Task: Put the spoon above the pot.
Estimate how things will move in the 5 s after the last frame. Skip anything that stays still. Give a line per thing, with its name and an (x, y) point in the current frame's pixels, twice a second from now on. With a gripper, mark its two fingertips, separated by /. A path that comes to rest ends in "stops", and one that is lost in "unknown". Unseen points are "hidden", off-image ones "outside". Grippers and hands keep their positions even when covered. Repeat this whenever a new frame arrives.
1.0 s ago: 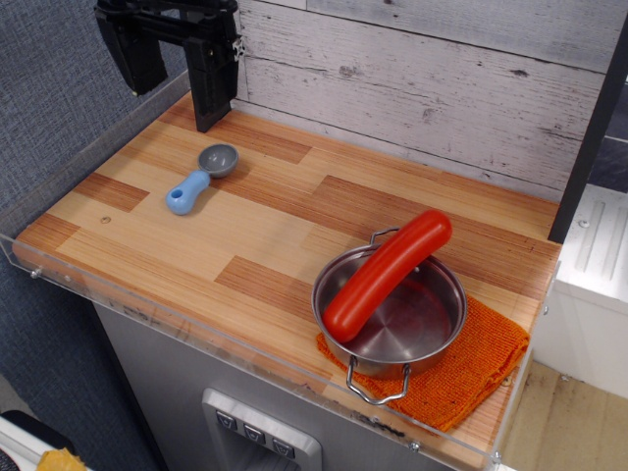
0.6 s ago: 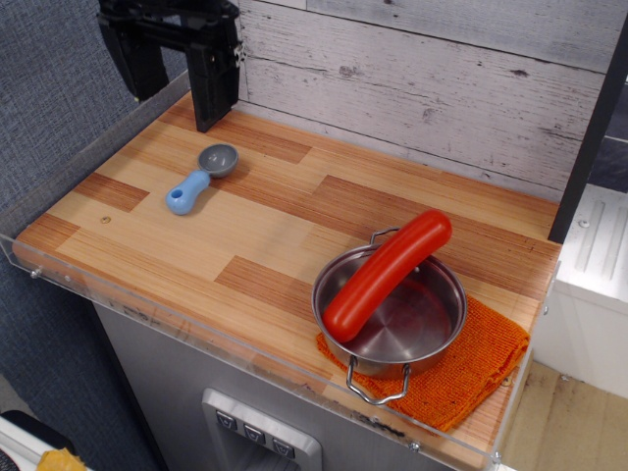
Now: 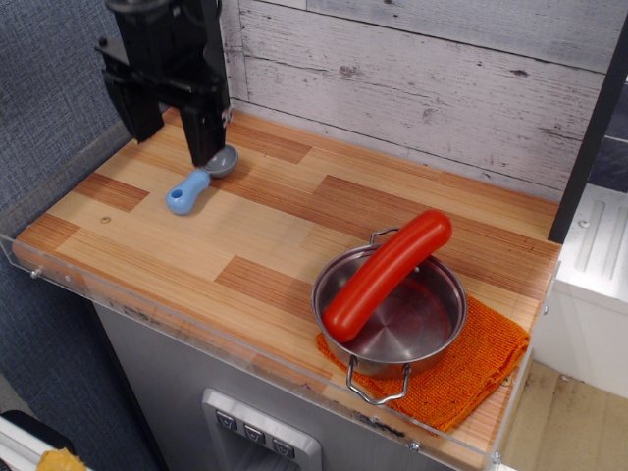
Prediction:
blue-handled gray spoon: (203, 178) (203, 178) (203, 178) (203, 178) (199, 180) (279, 142) (359, 104) (412, 160) (427, 177) (416, 178) (402, 174)
red sausage: (386, 273) (386, 273) (386, 273) (386, 273) (386, 273) (386, 273) (386, 273) (395, 282) (390, 278) stops
black robot gripper: (142, 139)/(202, 163) (154, 165)/(209, 187) (157, 180)/(210, 198) (162, 204)/(206, 219) (165, 210)/(195, 219) (245, 176)/(281, 187) (325, 141)/(366, 156) (381, 194)/(422, 208) (396, 210)/(438, 222) (387, 211)/(426, 222) (374, 206)/(410, 216)

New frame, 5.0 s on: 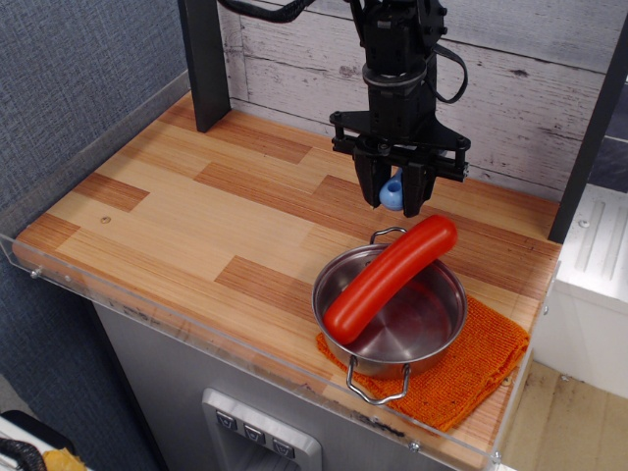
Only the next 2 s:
blue-handled gray spoon: (402, 174) (396, 204) (400, 209) stops
black robot gripper: (374, 206)/(410, 216) (362, 200)/(420, 217) (308, 118)/(383, 133) (190, 84)/(263, 102) (162, 106)/(227, 126)

